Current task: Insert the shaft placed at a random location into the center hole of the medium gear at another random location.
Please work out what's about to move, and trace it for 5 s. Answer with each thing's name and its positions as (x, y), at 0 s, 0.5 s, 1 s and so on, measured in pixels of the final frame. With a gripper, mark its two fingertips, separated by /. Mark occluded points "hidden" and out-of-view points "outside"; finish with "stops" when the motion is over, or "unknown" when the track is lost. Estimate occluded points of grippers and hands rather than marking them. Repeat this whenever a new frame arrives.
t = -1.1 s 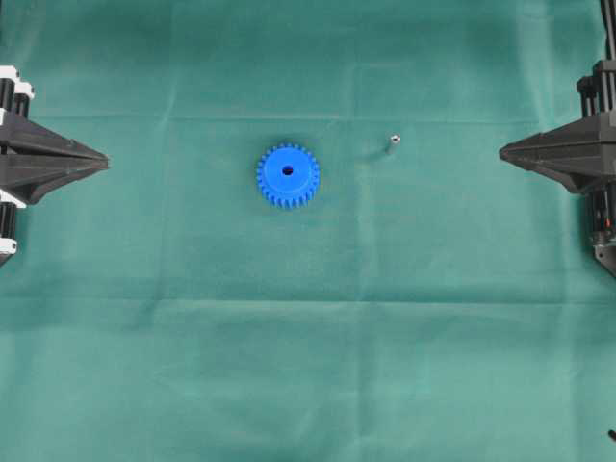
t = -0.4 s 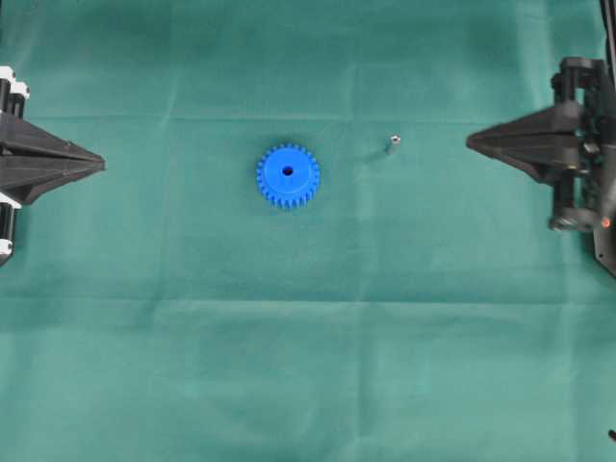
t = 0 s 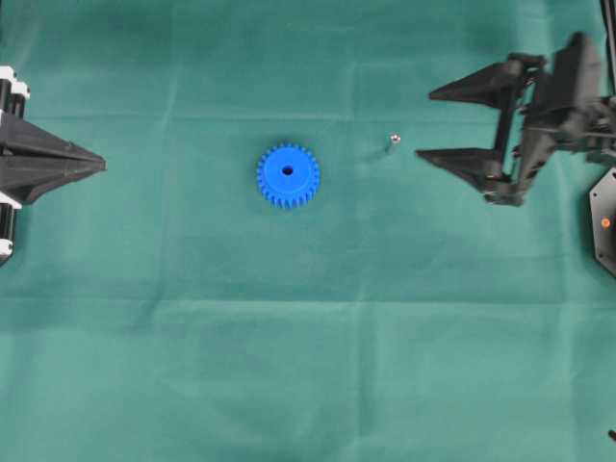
small metal shaft: (393, 144) (393, 144) (393, 144) (394, 135) (395, 125) (384, 120) (354, 123) (296, 140) (283, 149) stops
robot's right gripper: (411, 154)/(424, 92) (382, 154)/(398, 103) (381, 154)/(396, 109) (387, 135)/(390, 128) (385, 124)/(387, 117) (391, 113)/(394, 105) (356, 114)/(358, 106) (279, 136)/(281, 127) (272, 141)/(274, 132) (269, 150)/(271, 142) (268, 145)/(269, 137)

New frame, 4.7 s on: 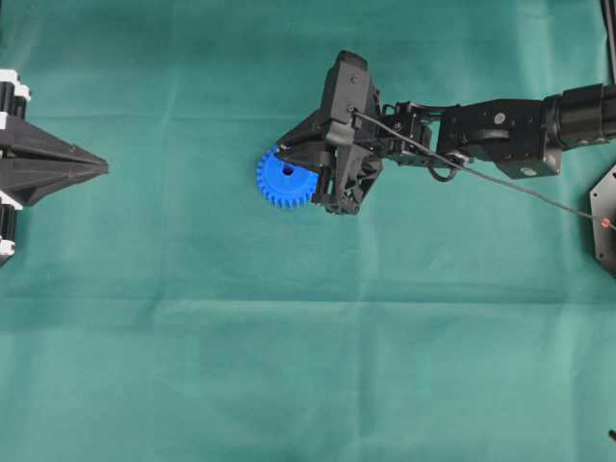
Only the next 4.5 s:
small metal shaft: (282, 156) (279, 148) (284, 157) (287, 163) stops
robot's right gripper: (269, 150)/(271, 141) (268, 142)/(269, 134) (271, 149)/(272, 141) (273, 157)/(275, 149) (273, 159)/(275, 151) (275, 167)/(276, 160) (275, 168)/(277, 161) (270, 195)/(280, 143) (268, 184)/(278, 130) (276, 174)/(284, 115)

